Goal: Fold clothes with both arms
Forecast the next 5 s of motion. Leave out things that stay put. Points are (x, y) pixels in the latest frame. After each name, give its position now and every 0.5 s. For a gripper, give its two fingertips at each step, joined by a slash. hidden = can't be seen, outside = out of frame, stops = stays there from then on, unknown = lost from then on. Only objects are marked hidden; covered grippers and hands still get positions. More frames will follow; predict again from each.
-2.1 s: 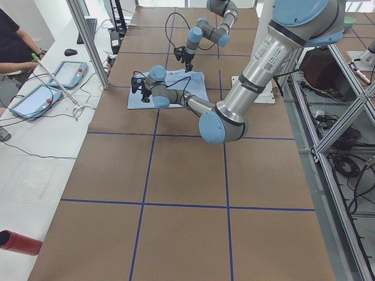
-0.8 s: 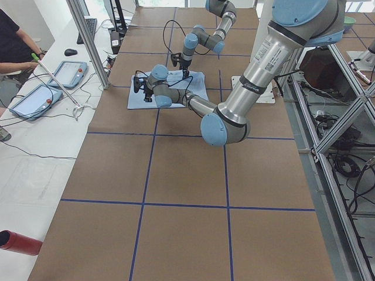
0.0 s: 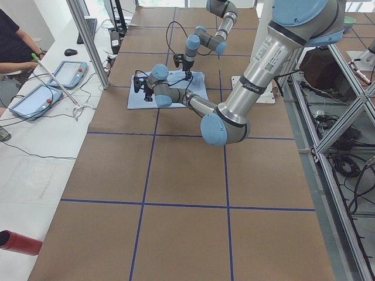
robot's right gripper: (187, 80)/(185, 72) (188, 71)/(185, 63) (186, 66)/(183, 58) (172, 76)/(170, 68) (162, 79)/(161, 70) (157, 70)/(156, 62) (174, 68)/(178, 62) (189, 73)/(196, 70) (195, 76)/(202, 72) stops

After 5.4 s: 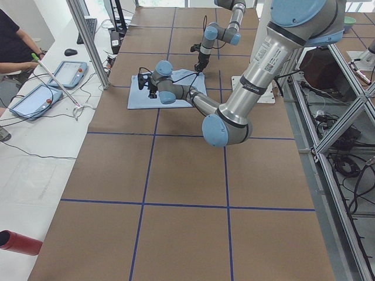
light blue shirt: (168, 90) (169, 89) (171, 88) (174, 86) (174, 86) (174, 86) (176, 85) (178, 84) (182, 82) (181, 81) (174, 82)
robot's left gripper: (150, 97)/(149, 90) (150, 96)/(149, 89) (173, 96)/(171, 88) (205, 100)/(201, 92) (215, 107)/(211, 100) (216, 105)/(212, 100) (215, 102)/(214, 101) (218, 92)/(218, 92) (220, 76)/(219, 76) (195, 73)/(195, 73) (172, 80)/(172, 80)
robot's right gripper: (199, 75)/(200, 74) (200, 74)/(200, 74) (203, 70)/(204, 70) (206, 70)/(206, 70) (206, 70)/(206, 70) (206, 70)/(206, 70) (206, 70)/(206, 70) (213, 67)/(214, 67) (214, 56)/(214, 56) (194, 53)/(194, 52) (176, 59)/(176, 58)

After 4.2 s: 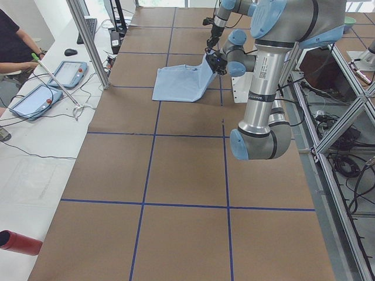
light blue shirt: (184, 81) (178, 81) (172, 82) (168, 82) stops
robot's left gripper: (209, 72)/(209, 72) (183, 75)/(183, 75) (160, 87)/(160, 87) (137, 95)/(137, 89) (142, 98)/(143, 92) (145, 105)/(146, 99) (136, 128)/(140, 122) (126, 156)/(132, 148) (136, 177)/(146, 159) (150, 183)/(158, 163) (151, 185)/(160, 166)
robot's right gripper: (205, 52)/(206, 52) (185, 54)/(186, 54) (166, 63)/(167, 63) (145, 60)/(147, 58) (144, 47)/(148, 42) (150, 46)/(154, 41) (162, 34)/(165, 30) (173, 18)/(174, 13) (176, 13)/(176, 8) (178, 13)/(178, 8) (181, 13)/(180, 8)

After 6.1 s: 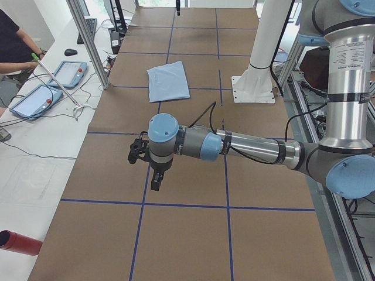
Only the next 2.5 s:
robot's left gripper: (157, 187)/(163, 167) (157, 189)/(164, 169) (157, 188)/(164, 168) (157, 182)/(165, 163) (157, 182)/(164, 163) (155, 179)/(162, 160)

